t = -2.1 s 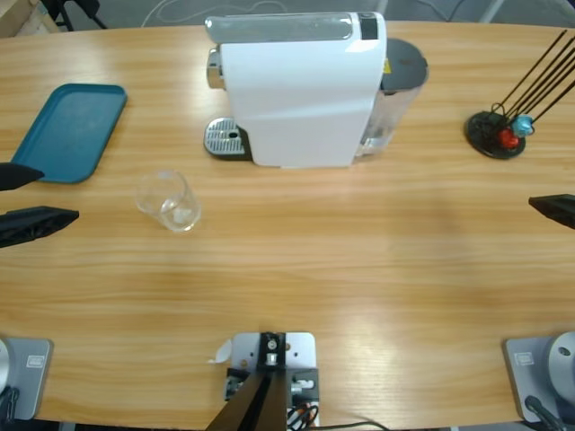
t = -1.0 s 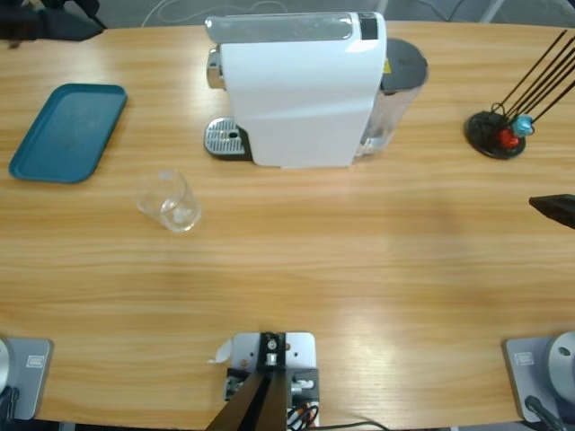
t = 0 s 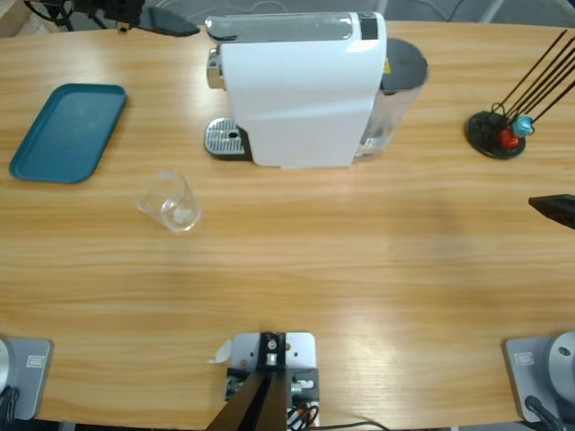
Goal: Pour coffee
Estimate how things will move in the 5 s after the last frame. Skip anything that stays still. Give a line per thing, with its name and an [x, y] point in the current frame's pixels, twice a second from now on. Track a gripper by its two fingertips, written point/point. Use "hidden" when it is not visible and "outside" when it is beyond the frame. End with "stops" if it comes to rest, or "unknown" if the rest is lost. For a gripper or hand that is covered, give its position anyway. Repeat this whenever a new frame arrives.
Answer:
silver coffee machine lever: [279, 28] [292, 21] [305, 15] [341, 11] stops
blue coffee capsule: [522, 126] [522, 126] [522, 126] [522, 126] [522, 126] [522, 126] [522, 126] [522, 126] [521, 124] [524, 121] [541, 104]
robot's left gripper: [173, 10]/outside [187, 2]/[187, 2] [186, 4]/[186, 4] outside outside [6, 29]/[50, 83] [1, 34]/[44, 84] [7, 39]/[50, 88] [15, 44]/[57, 91] [15, 45]/[57, 91] [18, 48]/[59, 93]
robot's right gripper: [557, 199]/outside [556, 199]/outside [556, 199]/outside [556, 198]/outside outside [512, 126]/outside [522, 134]/[565, 144] [515, 132]/[537, 137] [521, 135]/[530, 137] [525, 137]/[532, 138] [542, 120]/[549, 122]

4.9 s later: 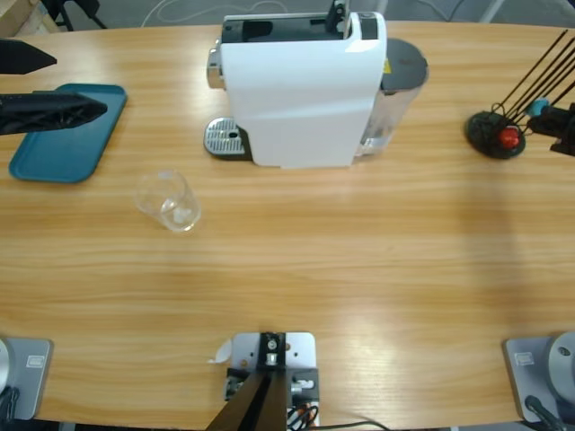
blue coffee capsule: [537, 109] [551, 94] [553, 93] [554, 92] [554, 92] [554, 92] [554, 92] [554, 92] [563, 81] hidden hidden
robot's left gripper: [17, 47]/[59, 92] [24, 57]/[65, 103] [33, 71]/[72, 118] [37, 82]/[75, 127] [38, 84]/[76, 130] [42, 87]/[81, 132] [42, 87]/[81, 132] [42, 86]/[81, 131] [41, 86]/[80, 131] [43, 90]/[82, 135] [39, 95]/[78, 141]
robot's right gripper: [540, 124]/[548, 126] [559, 112]/[567, 114] [544, 92]/outside [546, 100]/outside [545, 93]/outside [551, 96]/outside [550, 97]/outside [561, 101]/[567, 102] [566, 97]/[572, 97] outside outside

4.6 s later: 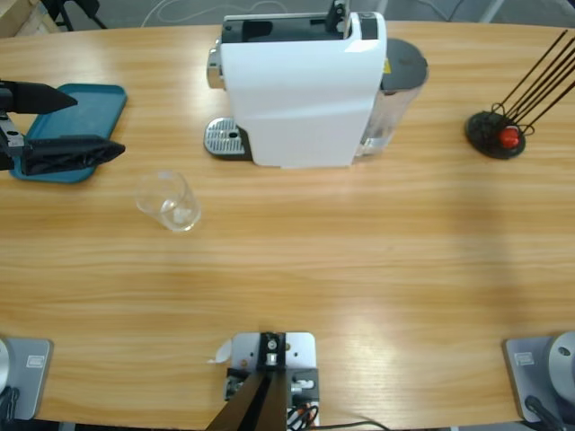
blue coffee capsule: hidden hidden [232, 5] [214, 9] hidden hidden [241, 11] [243, 15] hidden hidden hidden
robot's left gripper: [43, 90]/[82, 135] [25, 89]/[63, 136] outside/[20, 135] outside/[22, 136] outside/[29, 137] outside/[35, 139] [3, 91]/[39, 140] [6, 90]/[43, 139] [6, 89]/[42, 137] [8, 84]/[46, 132] [1, 81]/[38, 130]
robot's right gripper: outside outside outside outside outside outside outside [259, 14]/outside [264, 6]/[264, 6] [277, 13]/[277, 13] outside

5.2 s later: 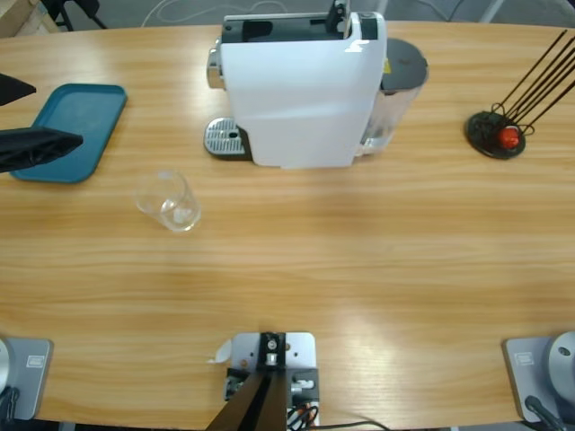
silver coffee machine lever: [341, 11] [341, 11] [341, 11] [340, 11] [331, 11] [313, 11] [290, 15] [276, 22] [279, 28] stops
robot's left gripper: outside/[28, 125] outside/[24, 124] outside/[20, 138] outside/[16, 139] outside/[16, 144] outside/[13, 147] outside/[12, 148] outside/[11, 154] outside/[9, 160] outside/[17, 184] [57, 183]/[93, 221]
robot's right gripper: outside outside outside outside outside outside [246, 7]/[246, 7] [251, 31]/[251, 31] [205, 30]/[276, 7] outside [534, 212]/outside

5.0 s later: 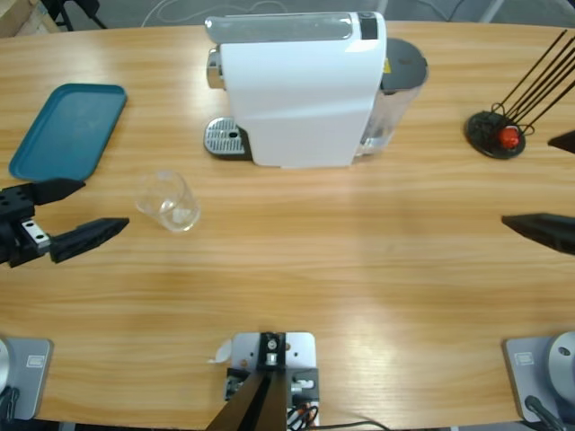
clear glass cup: [168, 201] [168, 201] [167, 201] [164, 200] [153, 211] [141, 178] [150, 128] [176, 120] [191, 113] [203, 115] [210, 114]
robot's left gripper: [57, 183]/[93, 221] [94, 187]/[138, 219] [131, 195]/[175, 223] [158, 191]/[159, 192] [145, 205]/[145, 205] [116, 168]/[116, 168] [137, 117]/[137, 117] [164, 102]/[164, 102] [182, 100]/[182, 100] [199, 103]/[199, 103] [204, 98]/[204, 98]
robot's right gripper: [534, 212]/outside [544, 205]/outside [538, 200]/outside [521, 204]/outside [522, 203]/outside [524, 196]/outside [523, 196]/outside [524, 194]/outside [524, 193]/outside [521, 191]/outside [519, 190]/outside

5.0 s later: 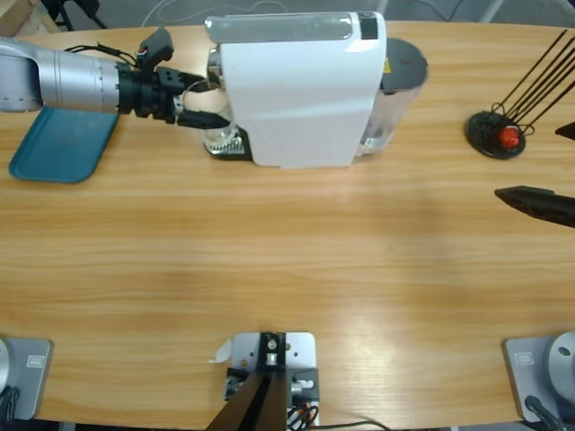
robot's left gripper: [204, 99]/[204, 99] [209, 101]/[209, 101] [210, 98]/[210, 98] [204, 81]/[216, 122] [193, 87]/[205, 126] [97, 84]/[119, 120] [13, 142]/[39, 179] [15, 116]/[48, 148] [29, 110]/[62, 144] [32, 112]/[65, 145] [34, 113]/[67, 146]
robot's right gripper: [519, 190]/outside [519, 190]/outside [520, 189]/outside [522, 186]/outside [522, 185]/outside [558, 65]/outside outside outside outside outside outside

